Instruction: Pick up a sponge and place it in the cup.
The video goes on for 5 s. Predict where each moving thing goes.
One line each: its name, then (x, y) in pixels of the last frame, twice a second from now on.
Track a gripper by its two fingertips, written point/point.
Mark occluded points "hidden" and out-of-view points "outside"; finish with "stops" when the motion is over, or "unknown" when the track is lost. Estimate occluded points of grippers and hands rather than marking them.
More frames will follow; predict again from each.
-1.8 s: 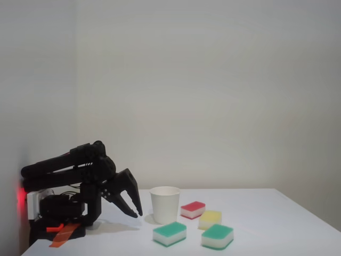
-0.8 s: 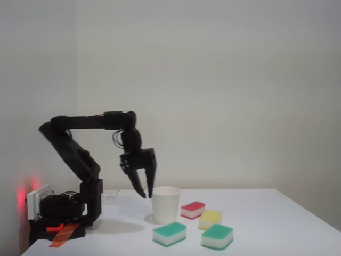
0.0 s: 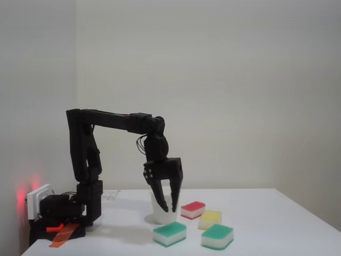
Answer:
green and white sponge: (169, 234) (169, 234) (170, 234) (171, 233) (170, 235) (175, 235) (175, 222) (169, 202) (164, 182) (161, 185) (165, 197)
black gripper: (167, 211)/(174, 212) (155, 218)/(176, 218) (149, 224)/(181, 225) (153, 228)/(187, 231) (158, 231)/(187, 237) (169, 231)/(185, 234) (170, 219)/(181, 218) (164, 199)/(175, 197) (157, 179)/(169, 176) (144, 184)/(171, 178) (142, 180)/(169, 173)

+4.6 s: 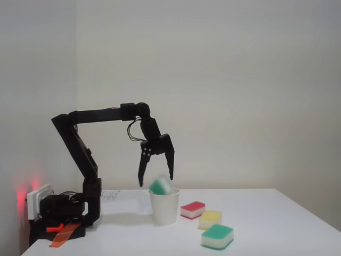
green and white sponge: (160, 187) (166, 199) stops
black gripper: (141, 186)/(172, 179) (143, 178)/(168, 172) (151, 180)/(155, 179) (135, 213)/(139, 212) (136, 218)/(140, 218) stops

